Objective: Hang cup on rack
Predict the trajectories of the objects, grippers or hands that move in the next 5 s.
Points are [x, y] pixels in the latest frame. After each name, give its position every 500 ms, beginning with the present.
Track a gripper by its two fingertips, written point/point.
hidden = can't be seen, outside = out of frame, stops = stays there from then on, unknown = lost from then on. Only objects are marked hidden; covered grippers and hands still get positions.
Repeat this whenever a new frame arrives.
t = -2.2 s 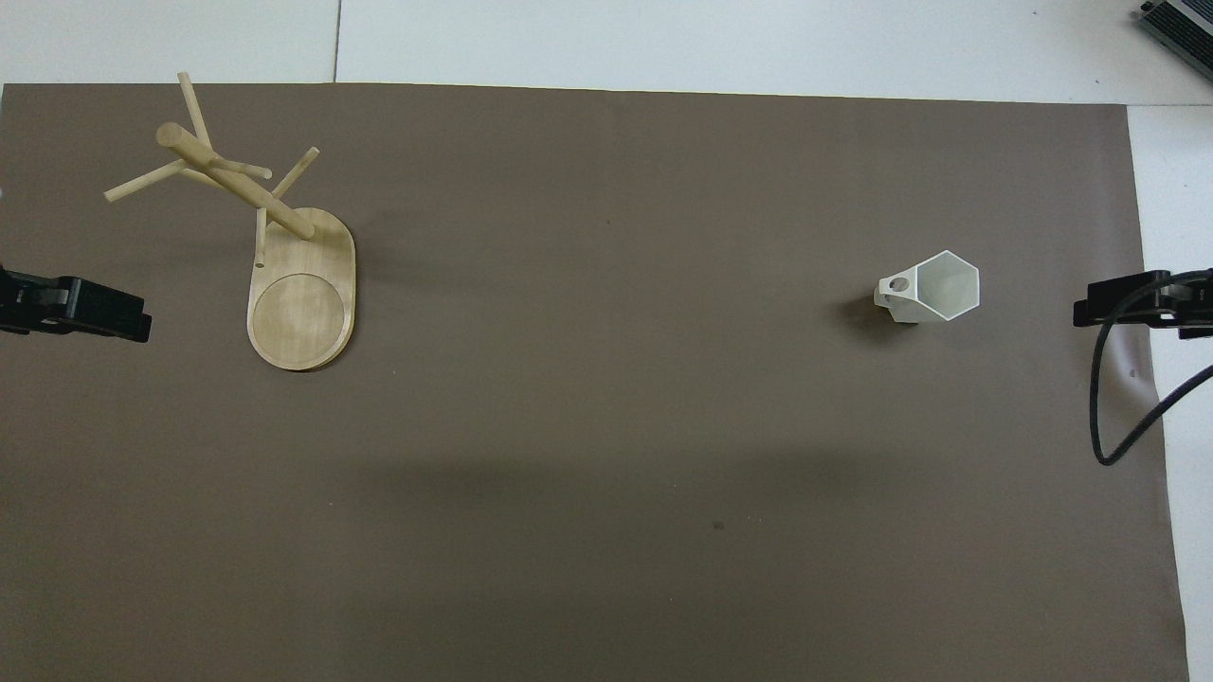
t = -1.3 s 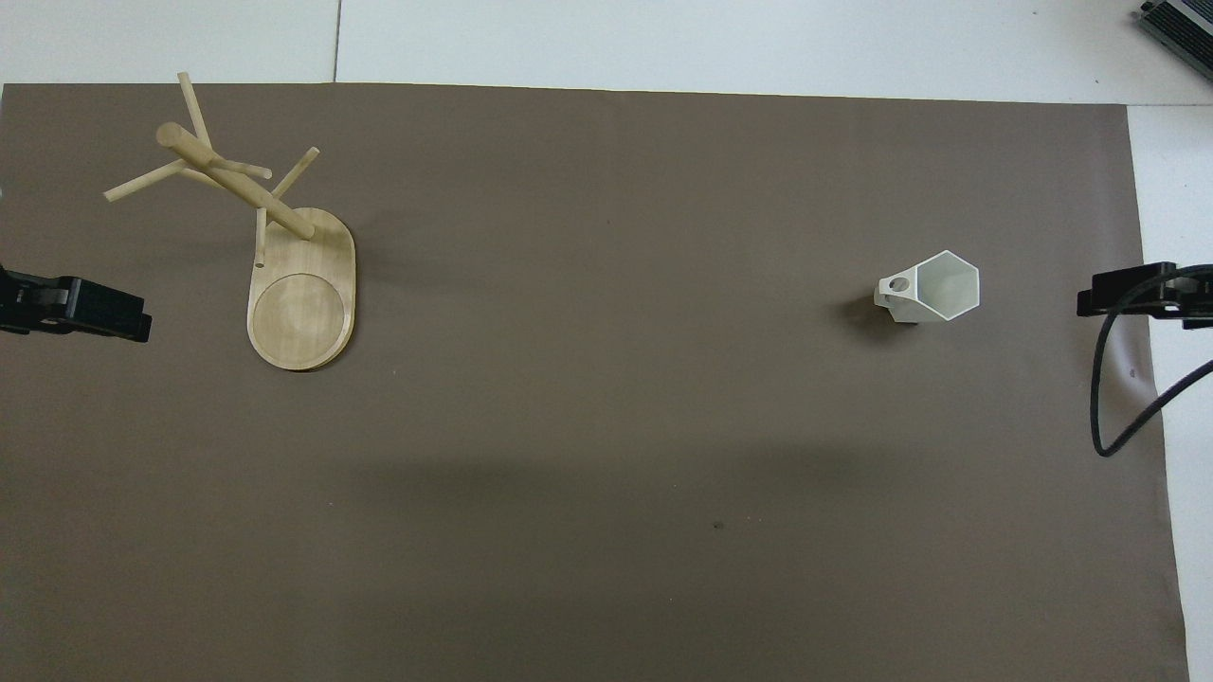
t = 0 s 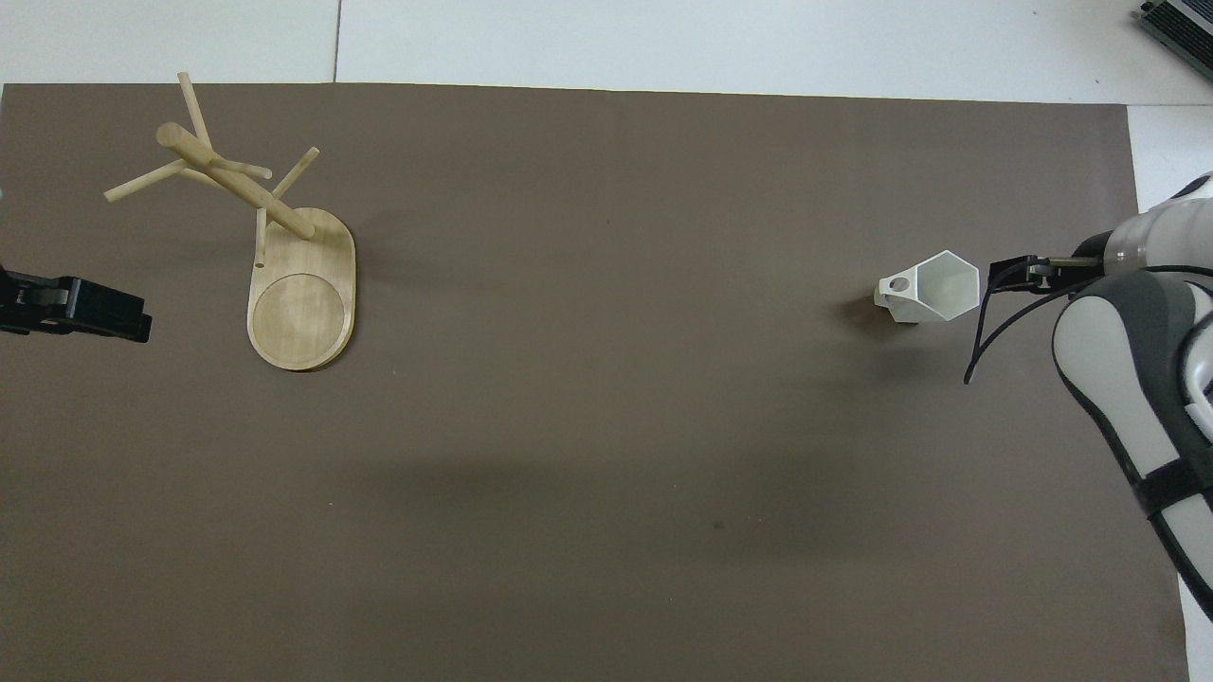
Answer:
white hexagonal cup: [931, 288] [931, 288] [932, 288] [937, 288] [942, 289] [930, 289] [887, 274] [781, 257] [636, 266] [528, 258] [475, 254]
robot's left gripper: [126, 327]/[11, 320] [126, 327]/[11, 320] [126, 327]/[11, 320] [126, 327]/[11, 320] [126, 327]/[11, 321] [125, 327]/[10, 321] [58, 323]/outside [38, 324]/outside [90, 314]/outside [156, 345]/[91, 276] [218, 385]/[196, 290]
robot's right gripper: [1069, 290]/[992, 284] [1035, 294]/[964, 290] [1020, 302]/[955, 297] [994, 302]/[971, 300] [984, 298]/[979, 297] [970, 305]/[966, 304] [935, 288]/[931, 287] [842, 268]/[839, 267] [675, 286]/[672, 286] [568, 284]/[565, 282] [520, 272]/[517, 270]

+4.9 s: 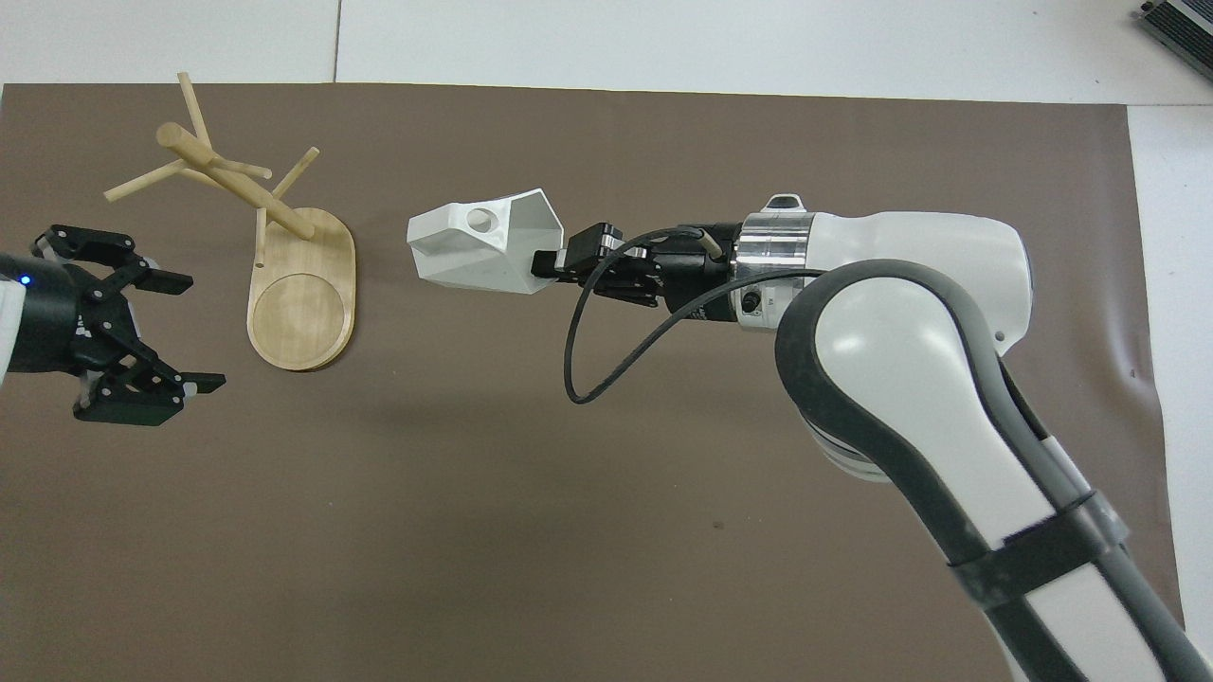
white hexagonal cup: [489, 243] [434, 288] [434, 295] [437, 282] [436, 280] [436, 280] [436, 280] [436, 280] [436, 280] [433, 277] [412, 257]
robot's left gripper: [200, 376]/[167, 285] [290, 370]/[277, 276] [378, 374]/[367, 283] [389, 367]/[376, 279] [396, 353]/[380, 265] [397, 342]/[378, 255] [403, 343]/[384, 255] [413, 341]/[394, 254] [419, 330]/[404, 266] [419, 330]/[403, 266] [406, 317]/[386, 256]
robot's right gripper: [538, 268]/[535, 266] [486, 307]/[482, 305] [488, 314]/[484, 312] [490, 300]/[486, 298] [490, 299]/[486, 298] [490, 299]/[486, 297] [490, 299]/[486, 297] [489, 298]/[486, 297] [492, 296]/[488, 295] [493, 297]/[485, 294] [523, 302]/[465, 284]

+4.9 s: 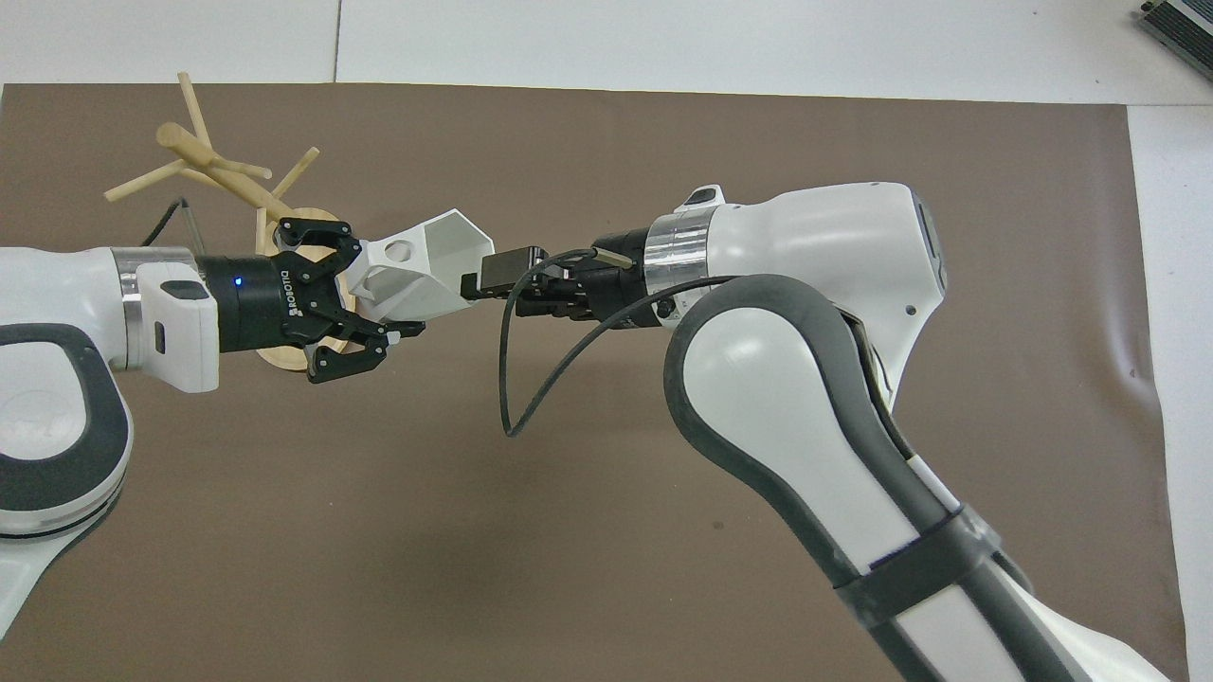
white hexagonal cup: [423, 267] [382, 227] [348, 212] [331, 204] [322, 200] [317, 195] [285, 183] [270, 180] stops
robot's left gripper: [411, 322]/[392, 260] [378, 285]/[347, 233] [355, 269]/[316, 228] [343, 259]/[300, 226] [338, 256]/[290, 233] [339, 246]/[292, 229] [309, 229]/[262, 218] [301, 221]/[256, 222] [299, 216]/[257, 228] stops
robot's right gripper: [512, 304]/[466, 290] [534, 299]/[469, 278] [628, 257]/[554, 258] [814, 207]/[745, 197] [958, 222]/[881, 214] [1112, 250]/[1015, 248] [1183, 285]/[1075, 291] [1211, 329]/[1109, 328] [1185, 350]/[1085, 351] [1160, 350]/[1060, 356] [1166, 353]/[1066, 356]

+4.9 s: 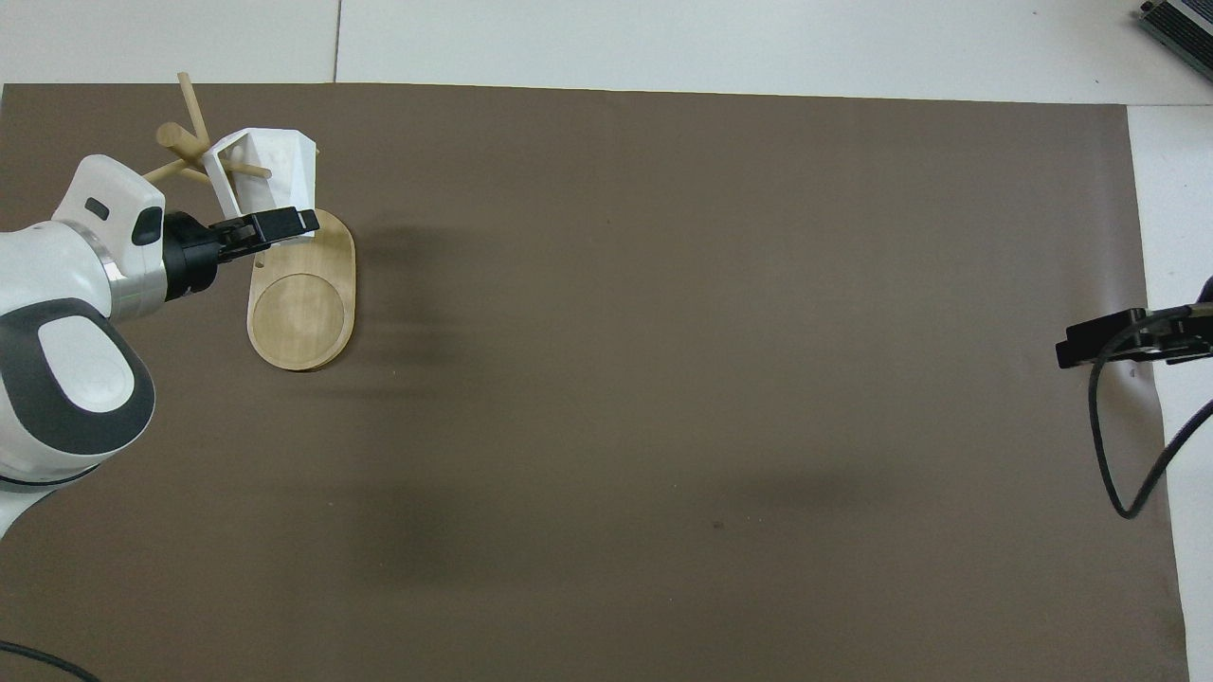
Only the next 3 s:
robot's left gripper: [301, 216]/[256, 232] [292, 215]/[228, 227] [194, 263]/[109, 263] [75, 307]/outside [57, 304]/outside [57, 312]/outside [62, 319]/outside
robot's right gripper: [1166, 352]/[1066, 356] [1174, 338]/[1072, 338] [1191, 329]/[1084, 319] stops

